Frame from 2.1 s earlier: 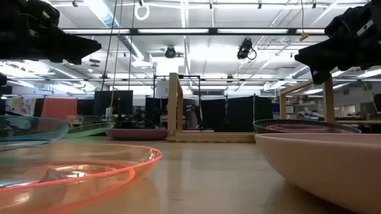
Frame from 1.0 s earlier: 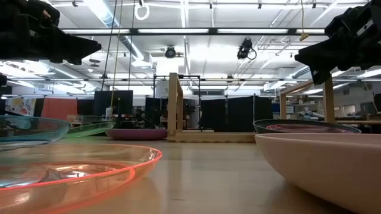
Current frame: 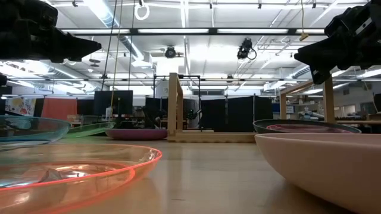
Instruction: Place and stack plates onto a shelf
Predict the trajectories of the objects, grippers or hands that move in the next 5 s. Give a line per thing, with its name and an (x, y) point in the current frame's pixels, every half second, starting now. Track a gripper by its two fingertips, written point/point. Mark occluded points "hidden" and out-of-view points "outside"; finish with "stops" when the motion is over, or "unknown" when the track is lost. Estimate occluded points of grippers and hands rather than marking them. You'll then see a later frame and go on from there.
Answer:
robot's right gripper: (296, 54)/(293, 58) (298, 23)/(292, 33) outside/(288, 12) (267, 25)/(264, 32) (255, 60)/(253, 62) (261, 94)/(257, 94) (273, 116)/(268, 115) (279, 131)/(273, 129) (284, 130)/(278, 129) (284, 130)/(281, 129) (283, 129)/(283, 129)

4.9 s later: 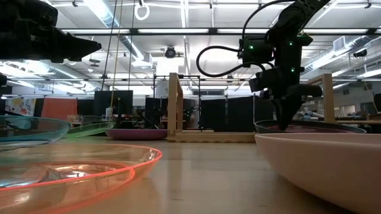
translucent pink plate: (313, 132) (313, 132) (314, 133) (301, 123) (265, 107) (224, 93) (208, 92) (210, 117) (208, 124) (206, 127) (208, 134)
robot's right gripper: (283, 130)/(282, 129) (283, 129)/(283, 129) (288, 130)/(287, 130) (281, 112)/(281, 112) (256, 87)/(256, 87) (226, 78)/(226, 78) (218, 80)/(218, 80) (219, 110)/(219, 110) (214, 114)/(214, 114) stops

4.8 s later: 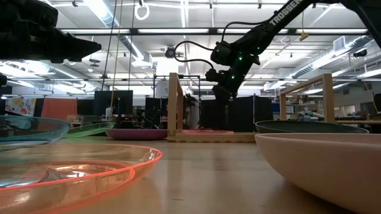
robot's left gripper: (101, 49)/(97, 48) (101, 49)/(97, 48) (101, 49)/(97, 48) (104, 46)/(102, 43) (99, 40)/(100, 37) (101, 58)/(103, 57) (97, 92)/(100, 93) (92, 114)/(95, 115) (94, 121)/(97, 123) (93, 126)/(96, 129) (94, 127)/(94, 127)

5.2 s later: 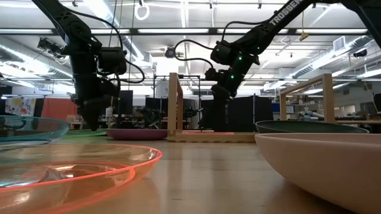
translucent green plate: (82, 133) (82, 133) (86, 129) (94, 120) (101, 113) (112, 102) (123, 93) (128, 87) (130, 83) (123, 76) (114, 67)
robot's left gripper: (94, 127)/(94, 127) (93, 127)/(93, 127) (96, 114)/(96, 114) (101, 99)/(101, 99) (104, 90)/(104, 90) (111, 77)/(111, 77) (121, 67)/(121, 67) (123, 62)/(123, 62) (120, 55)/(120, 55) (105, 40)/(105, 40) (87, 26)/(87, 26)
robot's right gripper: (211, 113)/(214, 112) (211, 113)/(214, 112) (211, 113)/(214, 112) (211, 113)/(214, 112) (213, 113)/(217, 111) (214, 88)/(218, 88) (204, 43)/(206, 48) (184, 20)/(184, 26) (180, 12)/(178, 19) (178, 2)/(175, 11) (170, 6)/(166, 16)

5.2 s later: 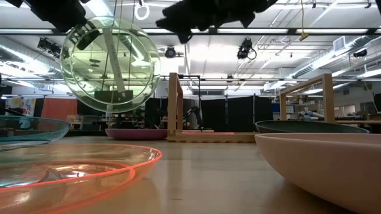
translucent green plate: (111, 64) (110, 64) (111, 62) (112, 61) (114, 61) (126, 65) (158, 78) (191, 90) (217, 102) (213, 110) (210, 117)
robot's left gripper: (84, 23)/(84, 23) (82, 22)/(82, 22) (83, 20)/(83, 20) (83, 20)/(83, 20) (86, 22)/(83, 19) (93, 29)/(82, 16) stops
robot's right gripper: (165, 14)/(159, 25) (158, 32)/(149, 43) (150, 34)/(143, 42) (147, 37)/(146, 38) (146, 36)/(146, 36) (160, 30)/(160, 30) (224, 10)/(224, 10) (229, 47)/(229, 47) (215, 95)/(215, 95) (212, 108)/(212, 108) (210, 109)/(210, 109)

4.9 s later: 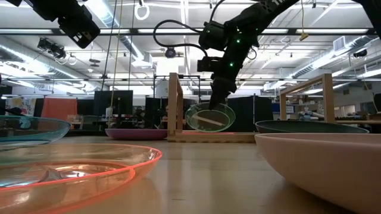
translucent green plate: (210, 117) (210, 118) (210, 121) (210, 126) (209, 130) (209, 134) stops
robot's right gripper: (210, 109)/(210, 109) (210, 109)/(210, 108) (210, 110)/(210, 108) (209, 110)/(209, 108) (208, 109)/(207, 108) (217, 111)/(216, 110) (243, 93)/(240, 93) (257, 88)/(253, 89) (268, 109)/(263, 110) (276, 127)/(271, 127) (274, 127)/(270, 127)

